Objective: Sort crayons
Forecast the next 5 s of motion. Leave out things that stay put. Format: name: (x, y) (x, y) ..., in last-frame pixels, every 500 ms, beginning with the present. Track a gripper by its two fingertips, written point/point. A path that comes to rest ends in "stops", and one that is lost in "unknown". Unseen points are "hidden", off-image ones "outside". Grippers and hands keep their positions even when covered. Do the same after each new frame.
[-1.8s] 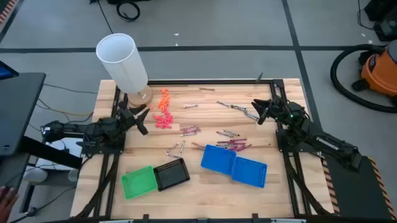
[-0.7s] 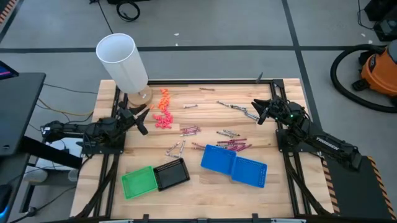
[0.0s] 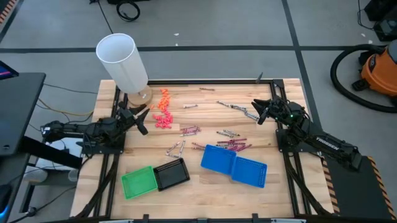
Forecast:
robot's left gripper: (147, 106)/(150, 109) (147, 104)/(147, 105) (137, 96)/(138, 96) (136, 94)/(136, 93) (141, 97)/(140, 96) (149, 98)/(148, 99) (158, 96)/(159, 98) (175, 106)/(176, 108) (178, 112)/(181, 114) (177, 115)/(179, 117) (171, 124)/(174, 126)
robot's right gripper: (252, 102)/(254, 99) (252, 102)/(254, 99) (252, 102)/(254, 99) (255, 96)/(257, 94) (260, 91)/(260, 89) (240, 89)/(241, 88) (222, 85)/(221, 83) (222, 98)/(224, 95) (243, 111)/(245, 109) (230, 108)/(231, 105) (221, 106)/(223, 102)

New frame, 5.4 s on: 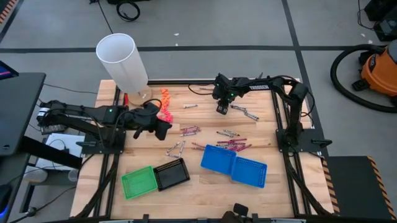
gray crayon: (223, 104) (222, 105) (216, 107) hidden hidden hidden (221, 160) stops
robot's left gripper: (170, 124)/(172, 126) (170, 123)/(172, 125) (163, 123)/(166, 125) (164, 114)/(166, 117) (166, 113)/(169, 117) (171, 119)/(173, 122) (173, 123)/(175, 126) (176, 122)/(178, 126) (178, 118)/(180, 120) (178, 113)/(180, 115) (175, 119)/(177, 121)
robot's right gripper: (220, 106)/(221, 102) (221, 105)/(221, 104) (212, 107)/(212, 107) (210, 133)/(210, 132) (214, 149)/(214, 148) (220, 157)/(221, 156) (222, 143)/(222, 139) (232, 122)/(233, 119) (237, 113)/(238, 110) (232, 130)/(232, 126) (232, 133)/(233, 127)

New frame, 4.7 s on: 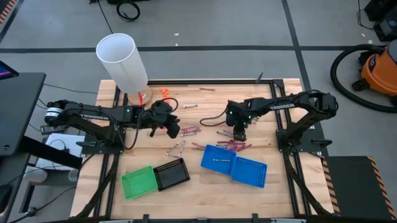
gray crayon: (231, 133) (231, 133) hidden (231, 131) (232, 130) (232, 129) hidden hidden hidden (243, 177) (243, 177)
robot's left gripper: (177, 117)/(180, 120) (174, 118)/(176, 121) (173, 119)/(175, 121) (170, 119)/(172, 122) (173, 123)/(174, 127) (180, 141)/(180, 146) (181, 140)/(181, 144) (182, 136)/(182, 140) (182, 136)/(182, 140) (182, 135)/(182, 139) (180, 125)/(182, 128)
robot's right gripper: (234, 134)/(235, 129) (233, 133)/(234, 127) (235, 133)/(235, 129) (235, 132)/(235, 131) (236, 133)/(236, 132) (237, 143)/(237, 142) (246, 164)/(247, 163) (250, 171)/(251, 170) (245, 173)/(247, 170) (232, 146)/(234, 142) (226, 136)/(226, 130)

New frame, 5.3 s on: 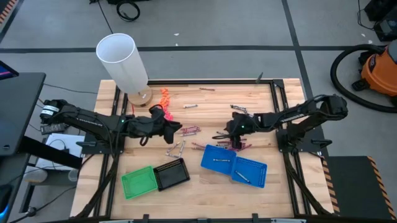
gray crayon: (225, 134) (225, 134) (225, 134) hidden (218, 134) hidden hidden hidden hidden (246, 169) (246, 169)
robot's left gripper: (180, 124)/(182, 125) (181, 123)/(183, 125) (181, 123)/(183, 125) (181, 123)/(183, 125) (176, 129)/(178, 131) (173, 132)/(175, 134) (173, 131)/(175, 134) (174, 130)/(176, 133) (173, 130)/(175, 134) (172, 141)/(174, 144) (170, 143)/(173, 149)
robot's right gripper: (224, 136)/(224, 130) (222, 135)/(223, 129) (222, 133)/(223, 131) (221, 132)/(221, 131) (216, 133)/(216, 132) (219, 144)/(219, 143) (241, 162)/(241, 161) (247, 168)/(248, 167) (244, 168)/(246, 165) (243, 162)/(245, 158) (237, 137)/(239, 133)

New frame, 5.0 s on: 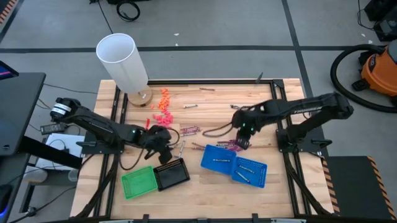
gray crayon: (173, 147) hidden hidden hidden hidden hidden hidden (221, 154) (220, 157) stops
robot's left gripper: (170, 143)/(173, 149) (174, 144)/(178, 150) (173, 142)/(176, 148) (173, 145)/(174, 145) (176, 145)/(176, 146) (183, 164)/(183, 164) (203, 154)/(204, 154) (225, 154)/(226, 154) (223, 152)/(224, 157) (216, 146)/(216, 152) (201, 141)/(202, 147)
robot's right gripper: (237, 137)/(239, 133) (236, 122)/(237, 118) (236, 122)/(237, 117) (235, 122)/(236, 118) (235, 121)/(236, 117) (233, 116)/(234, 112) (233, 116)/(234, 112) (237, 113)/(238, 109) (239, 111)/(241, 107) (240, 107)/(241, 103) (238, 105)/(240, 101)

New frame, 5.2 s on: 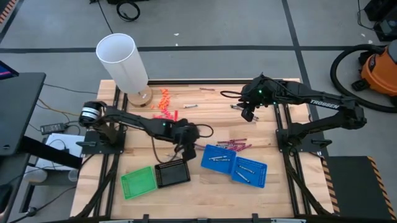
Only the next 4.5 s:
gray crayon: hidden (182, 147) (182, 147) (182, 147) (182, 147) (182, 147) hidden hidden (218, 157) (217, 164)
robot's left gripper: (195, 139)/(196, 144) (183, 137)/(185, 142) (181, 141)/(184, 144) (180, 141)/(184, 144) (180, 145)/(185, 147) (181, 146)/(182, 147) (184, 144)/(184, 144) (216, 148)/(216, 148) (218, 155)/(218, 156) (217, 150)/(217, 157)

